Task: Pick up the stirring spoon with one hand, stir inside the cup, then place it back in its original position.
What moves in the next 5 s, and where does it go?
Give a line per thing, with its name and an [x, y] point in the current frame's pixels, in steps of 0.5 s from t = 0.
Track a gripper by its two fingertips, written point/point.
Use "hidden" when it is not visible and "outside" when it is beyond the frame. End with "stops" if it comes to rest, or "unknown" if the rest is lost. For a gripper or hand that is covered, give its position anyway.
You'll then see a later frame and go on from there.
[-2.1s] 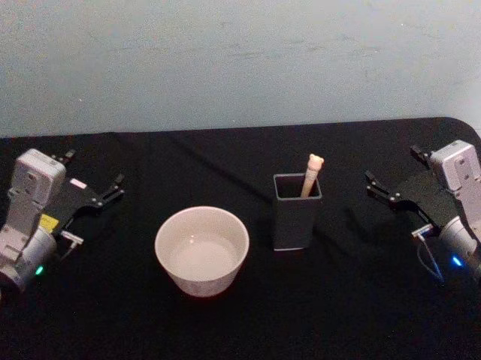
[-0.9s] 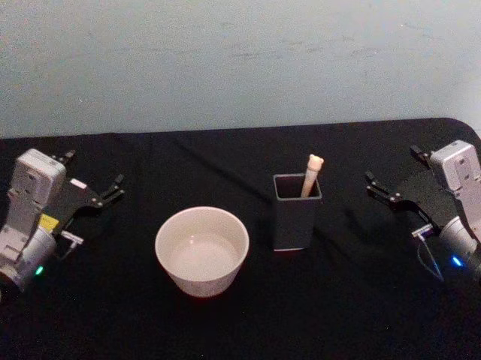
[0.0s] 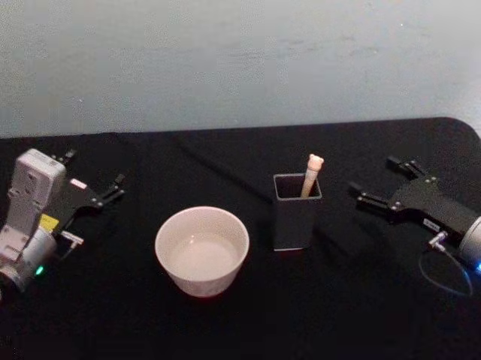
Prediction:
robot's right gripper: [357, 185]/[394, 160] [323, 188]/[357, 162] [303, 180]/[338, 156] [298, 173]/[333, 151] [297, 171]/[331, 150] [297, 171]/[331, 150] [302, 167]/[325, 153] [311, 163]/[319, 158] [311, 163]/[319, 158] [309, 164]/[317, 160] [303, 161]/[311, 157]

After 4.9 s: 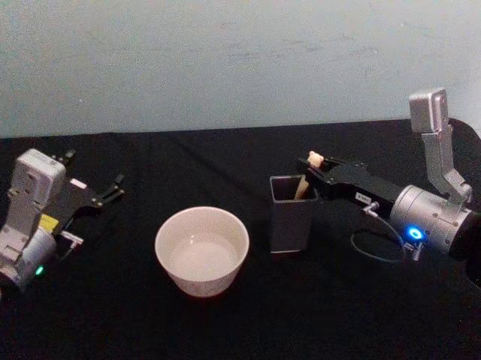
metal spoon with cream bear handle: [297, 196] [299, 178] [287, 168] [275, 157] [263, 147] [245, 177] [226, 206] [207, 236] [198, 230] [211, 213] [227, 224]
robot's right gripper: [304, 163]/[311, 159] [307, 142]/[315, 138] [321, 108]/[329, 104] [314, 84]/[322, 80] [273, 106]/[281, 101] [237, 157]/[244, 150] [221, 187]/[228, 180] [201, 205]/[208, 196] [190, 200]/[197, 192] [201, 178]/[209, 171] [225, 191]/[232, 183]

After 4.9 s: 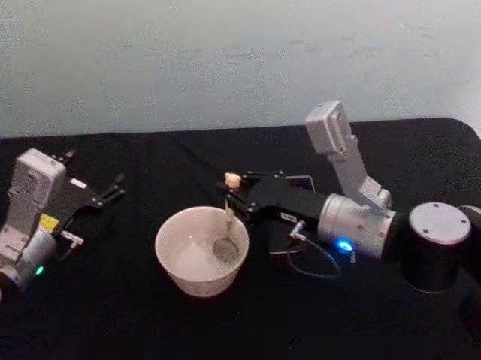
metal spoon with cream bear handle: [228, 219] [222, 245] [196, 247] [209, 228] [222, 209] [214, 228] [202, 233] [193, 227] [201, 232] [209, 236] [212, 234]
robot's right gripper: [222, 186]/[229, 178] [221, 216]/[228, 208] [188, 219]/[194, 209] [188, 189]/[195, 181] [212, 177]/[220, 170] [215, 203]/[222, 194] [189, 205]/[196, 196] [182, 184]/[190, 176] [205, 172]/[212, 164] [213, 194]/[220, 185] [193, 212]/[200, 202]

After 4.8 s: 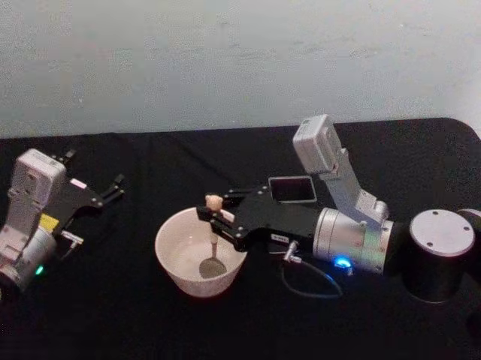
metal spoon with cream bear handle: [213, 238] [210, 227] [206, 215] [218, 215] [219, 226] [216, 217] [221, 191] [236, 164] [263, 146] [286, 143] [302, 149]
robot's right gripper: [203, 208]/[209, 199] [183, 210]/[190, 200] [191, 185]/[198, 177] [210, 183]/[217, 175] [212, 195]/[219, 187] [209, 187]/[216, 178] [215, 158]/[222, 151] [234, 123]/[242, 117] [265, 107]/[274, 101] [299, 95]/[308, 90] [307, 110]/[315, 104]

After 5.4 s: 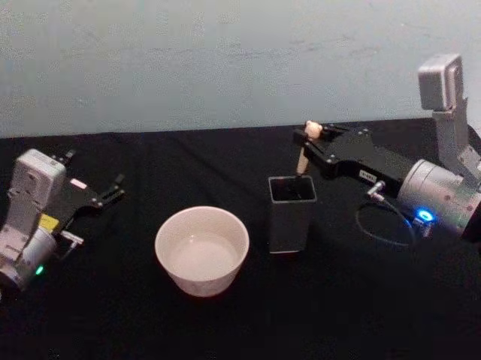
metal spoon with cream bear handle: [300, 169] [298, 191] [299, 196] [299, 199] stops
robot's right gripper: [301, 132]/[310, 126] [298, 156]/[306, 150] [298, 163]/[306, 158] [298, 167]/[306, 162] [298, 167]/[306, 161] [294, 168]/[308, 159] [286, 173]/[316, 153] [318, 112]/[362, 97] [343, 156]/[388, 142] [344, 181]/[387, 168] [344, 180]/[387, 166]

